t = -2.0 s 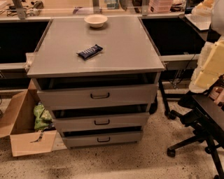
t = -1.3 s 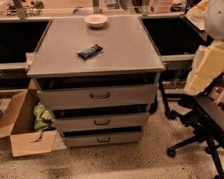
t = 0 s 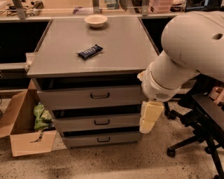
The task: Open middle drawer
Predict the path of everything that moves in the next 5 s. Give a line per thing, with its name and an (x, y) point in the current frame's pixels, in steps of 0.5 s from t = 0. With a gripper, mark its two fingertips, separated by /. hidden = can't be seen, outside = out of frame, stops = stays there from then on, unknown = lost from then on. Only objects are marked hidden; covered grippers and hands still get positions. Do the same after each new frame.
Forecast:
robot gripper: (138, 76)/(144, 132) (137, 87)/(143, 138) (136, 102)/(142, 145) (134, 109)/(140, 148) (132, 109)/(138, 145) (131, 109)/(136, 142) (127, 108)/(135, 139) (126, 109)/(132, 138) (126, 112)/(130, 133) (126, 116)/(128, 126) (126, 119)/(127, 124)

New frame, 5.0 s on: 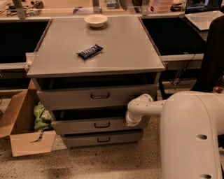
gray drawer with black handle: (101, 121) (101, 122) (101, 123) (101, 123) (101, 123) (101, 123) (101, 123) (101, 124) (101, 125) (101, 127) (101, 128)
robot gripper: (126, 119)/(127, 124) (126, 120)/(128, 126) (126, 121)/(128, 127) (126, 120)/(128, 129) (125, 117)/(129, 135) (125, 115)/(130, 139) (126, 113)/(132, 142) (126, 118)/(132, 144) (126, 124)/(130, 141) (127, 129)/(129, 136) (127, 130)/(129, 137)

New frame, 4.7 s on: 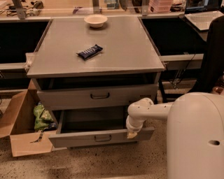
gray drawer with black handle: (101, 128) (101, 128) (101, 128) (101, 128) (101, 128) (101, 129) (101, 130) (101, 132) (101, 133) stops
robot gripper: (127, 130)/(129, 137) (127, 130)/(129, 137) (126, 128)/(130, 140) (125, 124)/(131, 145) (125, 120)/(132, 151) (126, 125)/(131, 150) (127, 131)/(131, 149) (127, 136)/(129, 145) (127, 138)/(129, 146) stops

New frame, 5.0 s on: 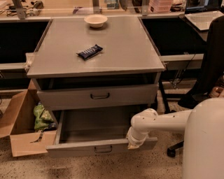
gray drawer with black handle: (102, 134) (102, 134) (102, 134) (102, 134) (102, 134) (102, 136) (102, 138) (102, 140) stops
robot gripper: (127, 139)/(129, 148) (127, 139)/(129, 148) (126, 137)/(131, 156) (126, 134)/(134, 163) (127, 135)/(135, 168) (128, 139)/(134, 167) (129, 146)/(133, 162) (130, 150)/(133, 160) (131, 150)/(133, 161) (131, 150)/(134, 164) (131, 149)/(137, 172)

